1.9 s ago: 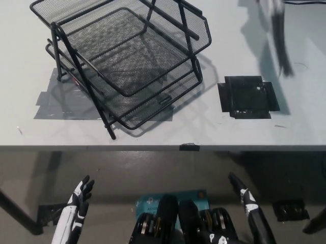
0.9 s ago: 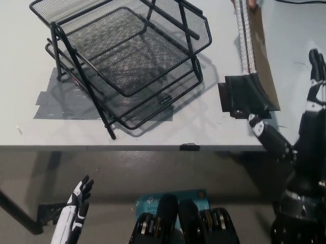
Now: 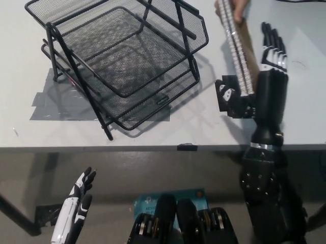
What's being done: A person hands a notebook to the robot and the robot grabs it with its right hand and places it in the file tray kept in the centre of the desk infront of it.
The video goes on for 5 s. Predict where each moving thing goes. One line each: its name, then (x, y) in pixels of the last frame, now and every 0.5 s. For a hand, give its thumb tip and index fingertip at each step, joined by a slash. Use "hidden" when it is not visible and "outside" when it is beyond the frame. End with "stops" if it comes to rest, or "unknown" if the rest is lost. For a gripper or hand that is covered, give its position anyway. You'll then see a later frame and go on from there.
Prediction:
brown spiral notebook: (241, 51) (230, 48) (230, 38) (244, 33) hidden (278, 8) (198, 38) (156, 54) (158, 48) (160, 29) (166, 28)
right robot hand: (217, 81)/(264, 23) (213, 84)/(251, 34) (230, 77)/(245, 68) (248, 49)/(271, 52) (310, 9)/(325, 3) (259, 34)/(283, 18) (215, 60)/(221, 48) (190, 75)/(186, 66) (187, 71)/(184, 63) (192, 49)/(188, 39) (190, 54)/(186, 43)
human hand: (238, 22)/(223, 21) (225, 20)/(213, 18) (230, 9)/(216, 10) (232, 7)/(228, 34) outside outside outside outside outside outside outside

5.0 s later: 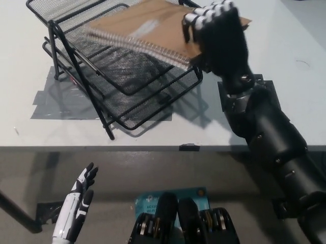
brown spiral notebook: (166, 28) (150, 40) (145, 32) (149, 12) (144, 19) (131, 32) (132, 37) (140, 40) (147, 47) (150, 50) (152, 50)
black mesh file tray: (121, 35) (121, 35) (121, 35) (122, 32) (120, 31) (118, 32) (120, 32) (127, 36) (130, 40) stops
left robot hand: (91, 190)/(92, 163) (91, 187)/(92, 160) (91, 186)/(93, 158) (93, 186)/(95, 159) (94, 184)/(96, 155) (95, 183)/(97, 155) (96, 183)/(98, 157) (96, 184)/(98, 159) (97, 180)/(99, 157) (98, 178)/(99, 154) (98, 176)/(100, 152)
right robot hand: (190, 54)/(186, 43) (164, 65)/(156, 56) (155, 55)/(144, 45) (163, 37)/(160, 26) (157, 47)/(156, 37) (140, 63)/(136, 54) (145, 66)/(125, 14) (174, 75)/(162, 16) (187, 84)/(174, 31) (199, 101)/(184, 45) (220, 113)/(199, 52)

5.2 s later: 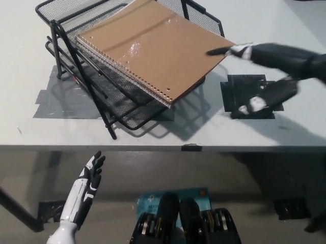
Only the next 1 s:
left robot hand: (99, 175)/(100, 151) (99, 175)/(100, 151) (97, 191)/(99, 165)
right robot hand: (231, 115)/(207, 53) (279, 196)/(273, 108) (216, 210)/(229, 165)

